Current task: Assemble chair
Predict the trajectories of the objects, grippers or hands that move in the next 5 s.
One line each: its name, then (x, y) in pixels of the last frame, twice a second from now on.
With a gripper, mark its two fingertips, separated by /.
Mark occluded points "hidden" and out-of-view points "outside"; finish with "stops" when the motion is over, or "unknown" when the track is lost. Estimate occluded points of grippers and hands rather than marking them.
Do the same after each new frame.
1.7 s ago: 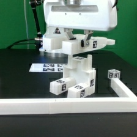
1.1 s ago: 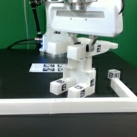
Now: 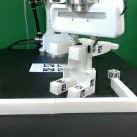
white chair back: (84, 48) (84, 48) (85, 48) (85, 48) (85, 48) (84, 48) (85, 48) (85, 48) (86, 48) (84, 49) (83, 50)

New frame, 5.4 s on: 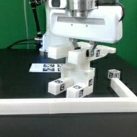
white chair back: (82, 52) (81, 55) (79, 59) (79, 61) stops
gripper: (79, 55)/(88, 56) (78, 59)/(87, 61) (77, 62)/(86, 64) (71, 62)/(91, 66) (69, 60)/(89, 64) (72, 52)/(92, 56) (87, 41)/(106, 44) (93, 41)/(111, 44) (99, 43)/(116, 45) (110, 46)/(127, 49) (112, 49)/(128, 54)

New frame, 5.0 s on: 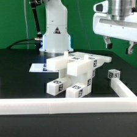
gripper: (112, 49)/(128, 54) (111, 56)/(127, 61) (111, 56)/(127, 61) (110, 56)/(126, 62) (109, 58)/(124, 63) (109, 60)/(125, 65) (109, 62)/(125, 66) (109, 66)/(124, 70) (107, 69)/(122, 74) (107, 72)/(122, 78) (111, 74)/(118, 76)

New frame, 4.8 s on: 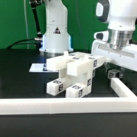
white cube nut with markers: (114, 74) (115, 71) (118, 63) (118, 56) (113, 49) (106, 45) (97, 42) (91, 42) (89, 45) (87, 47) (87, 50)
gripper: (111, 74)/(119, 77) (111, 74)/(118, 76) (116, 64)/(123, 65) (114, 52)/(122, 52) (111, 52)/(119, 52) (100, 44)/(109, 45) (89, 42)/(99, 42) (87, 41)/(97, 42) (80, 45)/(90, 45) (81, 47)/(91, 47) (81, 51)/(91, 51)

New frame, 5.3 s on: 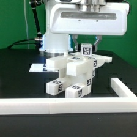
white cube nut with markers: (86, 50) (86, 50) (86, 49) (86, 50) (86, 51) (85, 52) stops
gripper: (81, 51)/(91, 51) (80, 50)/(91, 51) (80, 50)/(90, 50) (80, 51)/(91, 51) (80, 52)/(90, 52) (79, 53)/(89, 53) (79, 53)/(89, 53) (79, 53)/(89, 53) (79, 52)/(89, 53) (81, 52)/(89, 54) (78, 52)/(93, 54)

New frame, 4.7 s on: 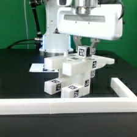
gripper: (81, 52)/(89, 54) (76, 51)/(96, 54) (74, 52)/(97, 53) (75, 51)/(97, 51) (73, 52)/(92, 51) (78, 51)/(87, 51) (78, 51)/(88, 51) (79, 51)/(89, 52) (80, 51)/(89, 52) (78, 50)/(92, 53) (76, 50)/(98, 52)

